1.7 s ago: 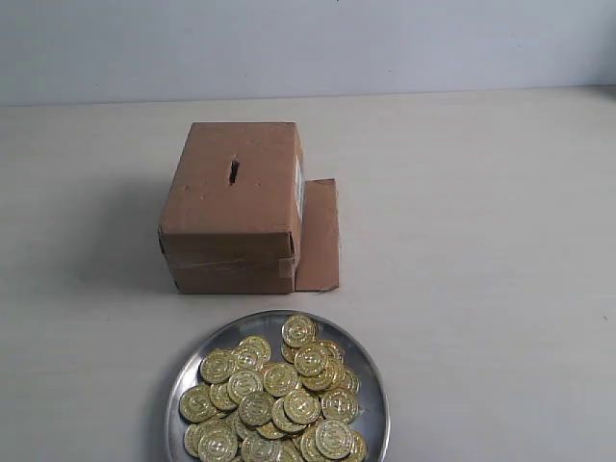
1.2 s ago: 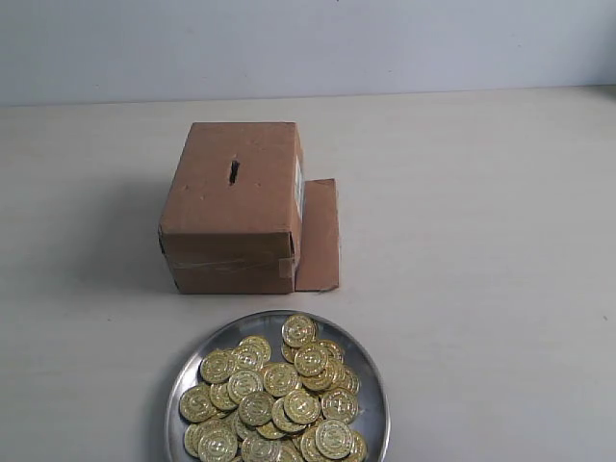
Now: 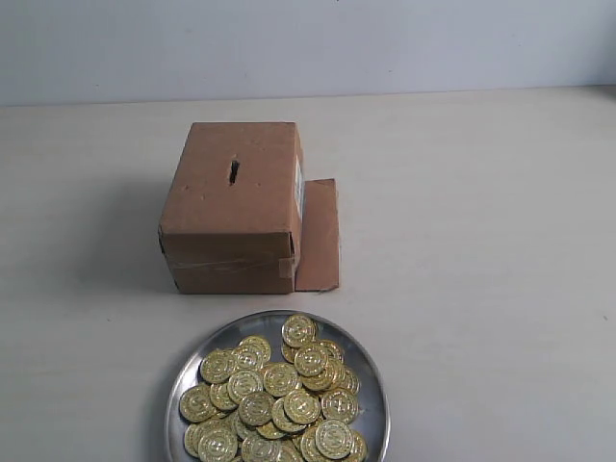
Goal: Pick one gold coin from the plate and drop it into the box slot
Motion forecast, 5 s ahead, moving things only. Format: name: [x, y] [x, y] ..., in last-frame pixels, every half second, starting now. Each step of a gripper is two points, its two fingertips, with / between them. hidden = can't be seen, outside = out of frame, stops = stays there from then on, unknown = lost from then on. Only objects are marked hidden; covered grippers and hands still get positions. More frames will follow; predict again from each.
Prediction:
robot's right gripper: outside outside outside outside outside [569, 112]/[569, 112] [415, 266]/[415, 266] [351, 416]/[351, 415] [319, 459]/[336, 410] outside/[343, 402] outside/[341, 396]

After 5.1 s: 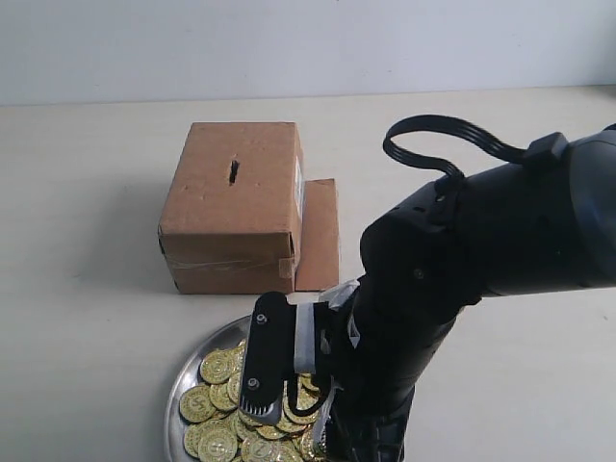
robot's right gripper: outside/[341, 396] outside/[338, 416] outside/[349, 407] outside/[333, 413] outside/[329, 402] outside/[332, 407] outside/[331, 411] outside/[331, 416] [326, 443]/[319, 391] [294, 390]/[293, 334] [280, 348]/[283, 289]

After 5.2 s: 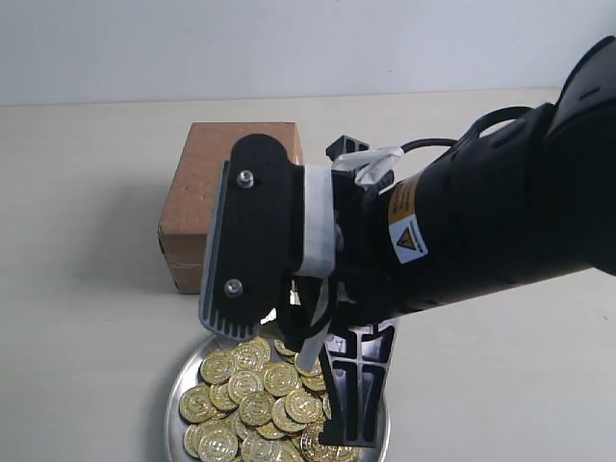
gold coin: [272, 311] [269, 304] [270, 304] [271, 305] [272, 306] [269, 302] [269, 304] [259, 266] [244, 128] [220, 106] [229, 140]
robot's left gripper: outside [146, 247]/[156, 238] [194, 309]/[218, 313] [233, 296]/[262, 299] [251, 272]/[281, 273] [258, 291]/[288, 293] [271, 288]/[273, 288] [261, 272]/[263, 272] [240, 113]/[242, 113] [223, 98]/[225, 98] [234, 134]/[236, 134]
robot's right gripper: [272, 337]/[276, 278] [272, 332]/[275, 272] [273, 333]/[276, 273] [273, 333]/[276, 273] [277, 337]/[280, 277] [273, 332]/[276, 272] [274, 319]/[276, 277] [282, 323]/[290, 244] [337, 257]/[337, 256] [351, 273]/[352, 272] [347, 281]/[347, 281]

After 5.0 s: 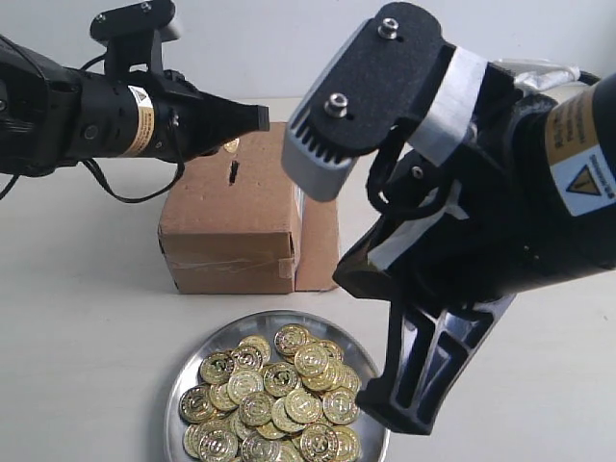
gold coin: [229, 140] [219, 149] [230, 168] hidden hidden hidden hidden hidden hidden hidden hidden
robot's left gripper: [234, 134]/[236, 134] [225, 141]/[227, 141] [240, 161]/[241, 160] [221, 164]/[262, 161] [216, 107]/[248, 105] outside outside outside outside outside outside
robot's right gripper: [347, 281]/[347, 281] [346, 283]/[346, 283] [348, 285]/[348, 285] [348, 288]/[348, 287] [349, 290]/[350, 289] [336, 150]/[337, 150] outside outside outside outside outside

